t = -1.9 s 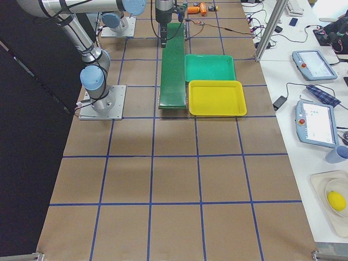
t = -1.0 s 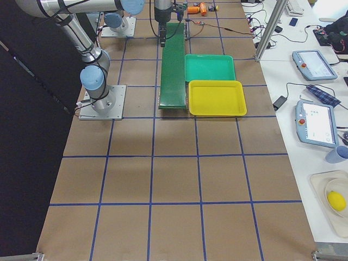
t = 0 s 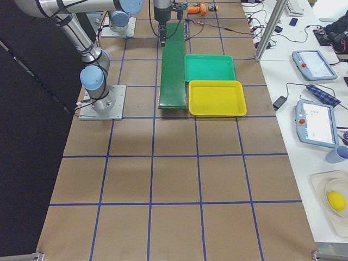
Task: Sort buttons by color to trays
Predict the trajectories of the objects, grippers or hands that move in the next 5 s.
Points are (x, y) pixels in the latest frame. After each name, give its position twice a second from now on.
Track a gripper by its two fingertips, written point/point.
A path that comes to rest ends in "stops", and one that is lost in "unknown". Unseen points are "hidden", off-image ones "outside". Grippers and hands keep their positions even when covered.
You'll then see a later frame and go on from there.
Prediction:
orange cylinder with white print: (203, 9) (203, 9) (204, 9) (202, 9) (196, 10) (189, 12) (181, 22) (177, 27) (175, 28) (173, 30) (173, 32)
robot's left gripper: outside/(207, 1) (211, 3)/(205, 7) (208, 8)/(203, 11) (205, 11)/(202, 13) (200, 6)/(197, 8) (190, 13)/(185, 15) (183, 22)/(177, 22) (180, 29)/(174, 30) (182, 25)/(174, 27) (194, 8)/(187, 12) (197, 3)/(194, 8)
robot's right gripper: (163, 36)/(163, 46) (162, 37)/(162, 48) (162, 38)/(161, 48) (162, 38)/(161, 48) (162, 38)/(161, 48) (161, 39)/(161, 49) (161, 39)/(160, 49) (161, 39)/(160, 49) (161, 40)/(160, 50) (163, 44)/(161, 55) (164, 47)/(161, 57)

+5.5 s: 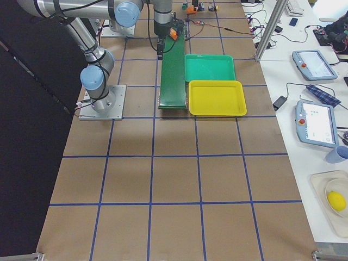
orange cylinder with white print: (173, 34) (173, 35) (173, 37) (173, 38) (173, 40) (173, 42) (173, 43) (173, 44) (173, 46) (173, 47) (173, 49)
plain orange cylinder: (192, 10) (190, 8) (189, 7) (184, 10) (175, 19) (173, 27) (174, 29) (175, 31) (175, 32) (175, 34) (175, 35)
robot's left gripper: (195, 7)/(196, 12) (193, 10)/(195, 15) (192, 8)/(193, 11) (186, 9)/(189, 12) (175, 21)/(179, 24) (174, 21)/(181, 27) (180, 4)/(186, 10) outside/(184, 4) outside/(183, 5) (188, 1)/(185, 7) (187, 5)/(184, 10)

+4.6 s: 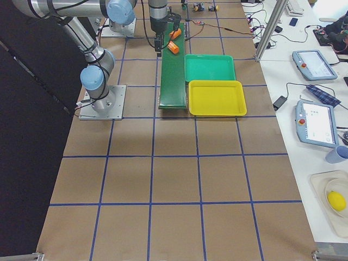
orange cylinder with white print: (173, 47) (173, 49) (173, 50) (173, 52) (173, 54) (173, 55) (173, 57) (173, 59) (173, 61) (173, 62) (173, 64)
plain orange cylinder: (175, 34) (175, 35) (175, 37) (175, 38) (175, 40) (175, 41) (175, 42) (174, 44) (173, 45) (173, 47) (173, 48)
green push button: (184, 7) (183, 6) (182, 6) (181, 8) (179, 12) (178, 18) (178, 23) (178, 27) (179, 30) stops
robot's left gripper: (188, 2)/(185, 8) (187, 5)/(184, 10) (187, 5)/(184, 10) (182, 7)/(181, 12) (180, 13)/(181, 18) (177, 22)/(177, 28) (181, 13)/(182, 20) outside/(190, 4) outside (206, 1)/(199, 4) (203, 4)/(195, 6)

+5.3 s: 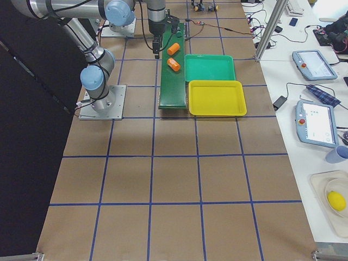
orange cylinder with white print: (173, 65) (173, 66) (173, 68) (173, 70) (173, 72) (173, 75) (173, 77) (173, 79) (173, 81) (173, 83) (173, 85)
plain orange cylinder: (173, 49) (173, 51) (173, 52) (173, 54) (173, 56) (173, 58) (173, 60) (173, 62) (173, 64) (173, 66) (173, 68)
green push button: (179, 33) (179, 34) (179, 35) (178, 37) (178, 38) (178, 40) (178, 41) (178, 43) (178, 45) (178, 47) (178, 49)
green push button: (199, 6) (198, 5) (197, 4) (195, 4) (189, 8) (183, 11) (179, 18) (176, 26) hidden hidden hidden
robot's left gripper: (202, 5)/(195, 7) (203, 5)/(195, 7) (202, 7)/(195, 8) (198, 3)/(195, 4) (192, 3)/(189, 4) (183, 12)/(181, 15) (180, 22)/(177, 25) (176, 26)/(173, 29) (182, 19)/(177, 24) outside/(194, 4) (202, 1)/(202, 7)
robot's right gripper: (160, 48)/(157, 59) (160, 48)/(157, 59) (160, 48)/(157, 59) (160, 48)/(157, 59) (160, 48)/(157, 59) (160, 48)/(157, 59) (160, 49)/(157, 59) (161, 49)/(157, 60) (165, 49)/(162, 59) (174, 54)/(171, 65) (178, 54)/(171, 64)

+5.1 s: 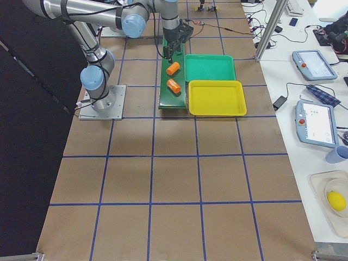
orange cylinder with white print: (173, 86) (174, 88) (174, 90) (174, 93) (174, 95) (175, 97) (175, 99) (175, 103) (173, 114) (172, 129) (176, 140)
plain orange cylinder: (173, 69) (173, 70) (173, 72) (173, 74) (173, 77) (173, 79) (173, 81) (173, 83) (172, 85) (171, 87) (171, 89)
green push button: (178, 49) (178, 51) (178, 53) (178, 54) (178, 56) (178, 58) (178, 60) (178, 62) (178, 64) (176, 65) (182, 64)
yellow push button: (200, 9) (200, 9) (195, 8) (190, 7) hidden hidden hidden hidden hidden hidden hidden
robot's left gripper: (203, 4)/(203, 9) (202, 8)/(203, 13) (201, 9)/(201, 11) (195, 6)/(195, 8) (178, 18)/(178, 21) (175, 27)/(175, 29) (182, 16)/(181, 22) (196, 3)/(196, 8) (211, 1)/(211, 6) (211, 7)/(211, 12) (210, 10)/(210, 12)
robot's right gripper: (179, 53)/(171, 63) (182, 49)/(170, 58) (182, 47)/(169, 54) (180, 46)/(167, 52) (179, 46)/(166, 52) (177, 50)/(164, 53) (180, 52)/(168, 56) (183, 55)/(170, 58) (184, 63)/(171, 65) (180, 66)/(170, 67) (179, 63)/(174, 64)

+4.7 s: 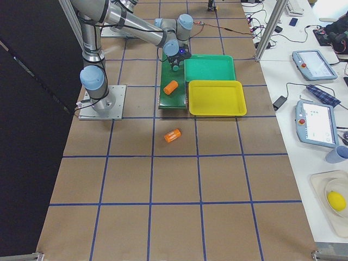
orange cylinder with white print: (172, 135) (179, 144) (184, 152) (184, 151) (184, 151) (183, 149) (182, 148) stops
plain orange cylinder: (171, 88) (170, 90) (170, 91) (170, 94) (170, 96) (170, 98) (172, 106) (173, 116) (175, 126) (167, 135) (159, 142)
green push button: (176, 66) (187, 63) (198, 60) (199, 67) (200, 73) stops
green push button: hidden hidden (175, 52) (175, 54) (175, 56) (175, 57) (175, 59) (175, 61) (176, 62) stops
yellow push button: hidden hidden hidden hidden (173, 43) (173, 44) (173, 46) (173, 47) (173, 49) (173, 51) (173, 53)
robot's left gripper: (211, 7)/(211, 12) (209, 8)/(209, 11) (201, 8)/(201, 10) (185, 13)/(185, 16) (175, 22)/(175, 25) (173, 25)/(172, 28) (183, 8)/(183, 15) outside outside outside outside
robot's right gripper: (177, 66)/(172, 66) (183, 60)/(178, 61) (200, 60)/(195, 62) (208, 63)/(197, 67) (199, 51)/(188, 58) (185, 46)/(178, 55) (180, 49)/(178, 59) (179, 51)/(179, 61) (179, 54)/(180, 64) (177, 60)/(177, 68) (176, 63)/(176, 67)

